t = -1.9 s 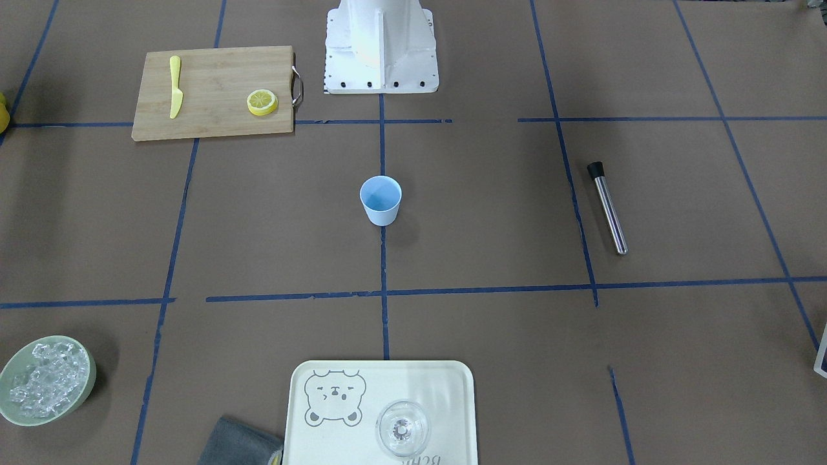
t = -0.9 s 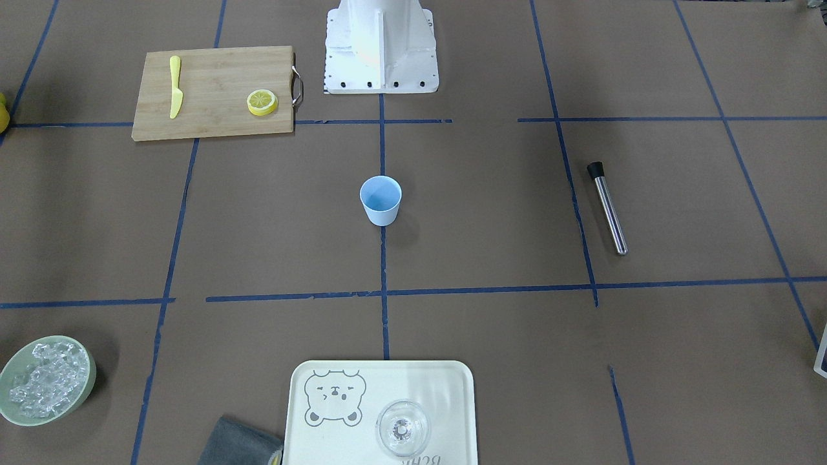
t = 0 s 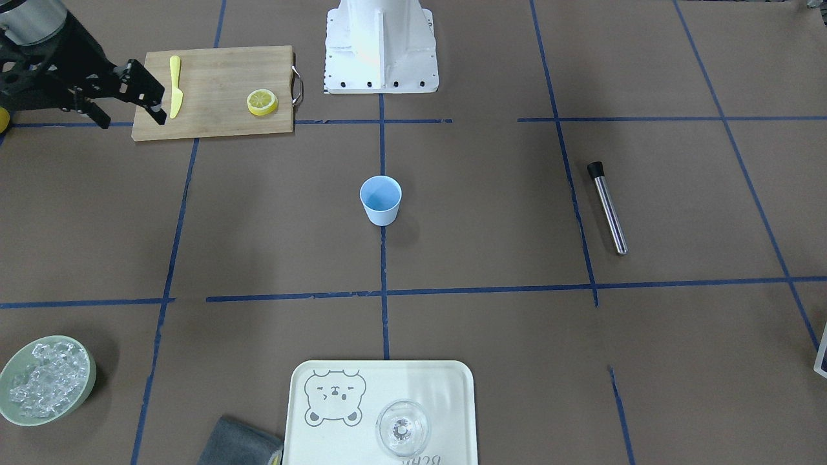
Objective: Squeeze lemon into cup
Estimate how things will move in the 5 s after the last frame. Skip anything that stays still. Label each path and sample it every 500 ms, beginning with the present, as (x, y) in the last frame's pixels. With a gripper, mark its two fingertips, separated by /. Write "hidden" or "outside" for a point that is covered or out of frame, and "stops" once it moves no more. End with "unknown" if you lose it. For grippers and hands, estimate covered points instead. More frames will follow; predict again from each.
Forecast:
robot's right gripper: (161, 122)/(109, 126) (240, 105)/(193, 106) (267, 97)/(224, 97) (277, 102)/(237, 101) (279, 108)/(240, 108) (282, 104)/(242, 104) (283, 103)/(244, 103) (281, 104)/(244, 104) (275, 109)/(248, 109) (270, 112)/(245, 112) (269, 104)/(246, 104)

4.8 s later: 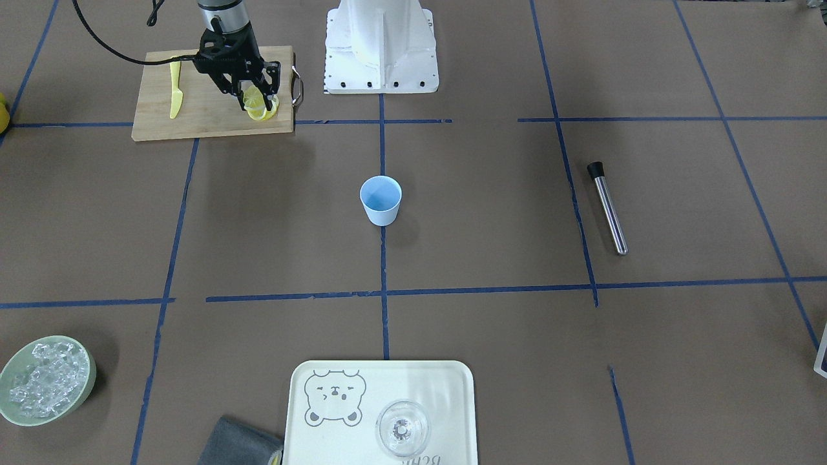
lemon slice: (255, 99) (255, 94) (269, 98) (324, 128) (378, 158) (380, 175) (380, 192) (380, 199) stops
robot's left gripper: outside outside outside outside outside outside outside outside outside outside/(826, 144) outside/(789, 152)
robot's right gripper: (269, 109)/(246, 109) (268, 98)/(245, 99) (282, 101)/(259, 101) (347, 127)/(322, 125) (393, 167)/(367, 164) (399, 187)/(373, 184) (394, 196)/(367, 192) (399, 196)/(360, 191) (383, 191)/(334, 186) (266, 184)/(210, 184) (121, 192)/(55, 201)

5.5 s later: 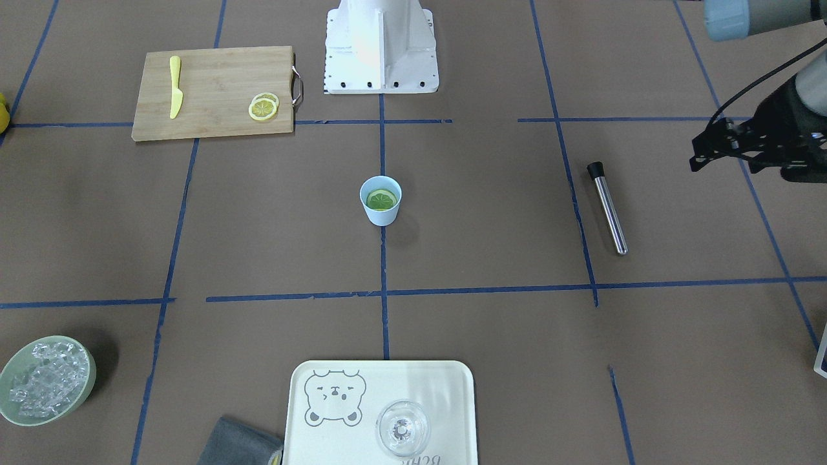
steel muddler with black tip: (607, 207) (607, 207) (607, 207) (607, 207) (607, 206) (607, 206) (597, 202) (560, 187) (523, 173) (486, 146) (449, 117)
robot's left gripper: (751, 168)/(696, 166) (668, 179)/(621, 181) (649, 199)/(605, 202) (636, 210)/(594, 212) (629, 213)/(590, 215) (613, 214)/(598, 215) (614, 214)/(601, 215) (600, 220)/(583, 220) (536, 184)/(518, 181) (483, 151)/(465, 145) (449, 135)/(430, 127)

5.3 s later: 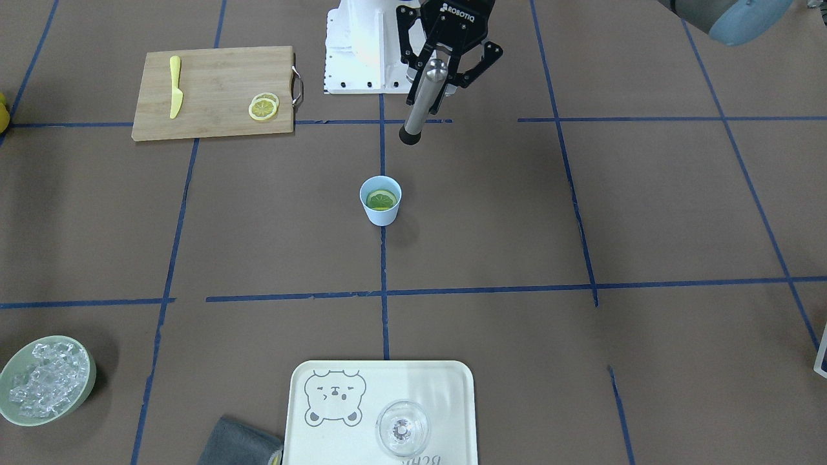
steel muddler with black tip: (424, 98) (414, 113) (405, 127) (397, 139) (389, 151) (383, 161) (381, 168) (379, 175) (376, 163) (376, 136) (462, 146)
robot's left gripper: (434, 116)/(414, 108) (422, 109)/(403, 104) (415, 131)/(398, 127) (397, 141)/(380, 137) (393, 155)/(377, 151) (391, 170)/(376, 166) (391, 180)/(377, 177) (388, 182)/(373, 179) (376, 172)/(360, 167) (379, 145)/(363, 136) (434, 161)/(420, 150)

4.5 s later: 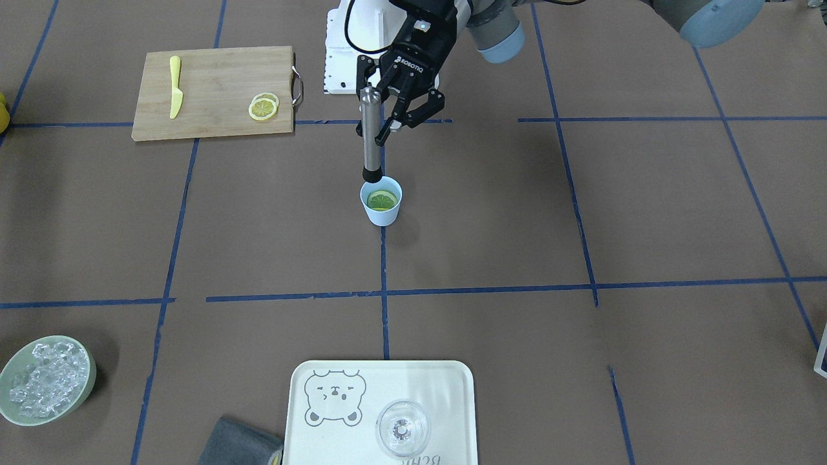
steel muddler with black tip: (371, 136) (457, 145) (543, 155) (612, 170) (654, 196) (660, 209) (648, 217) (650, 215) stops
robot's left gripper: (377, 145)/(361, 137) (429, 160)/(416, 149) (535, 166)/(522, 155) (621, 178)/(609, 174) (664, 203)/(650, 203) (665, 222)/(651, 223) (653, 225)/(639, 226) (660, 219)/(646, 220) (666, 214)/(651, 216) (680, 213)/(633, 216) (727, 228)/(674, 234)

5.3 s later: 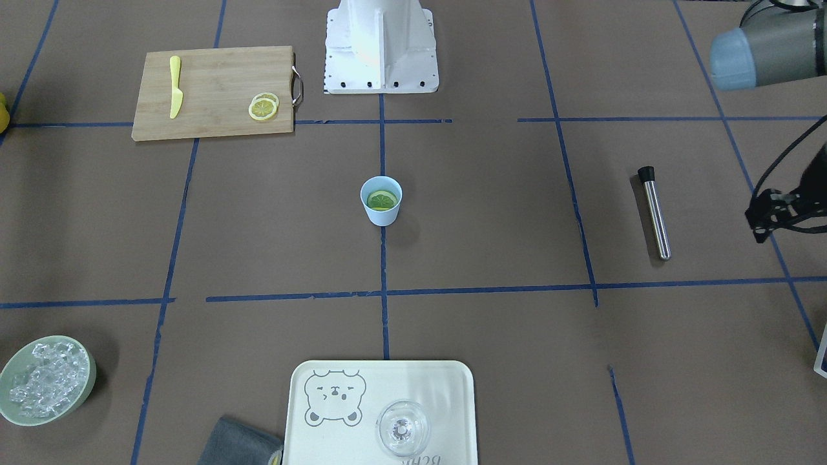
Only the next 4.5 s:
robot's left gripper: (826, 234)/(759, 237) outside outside outside outside stops

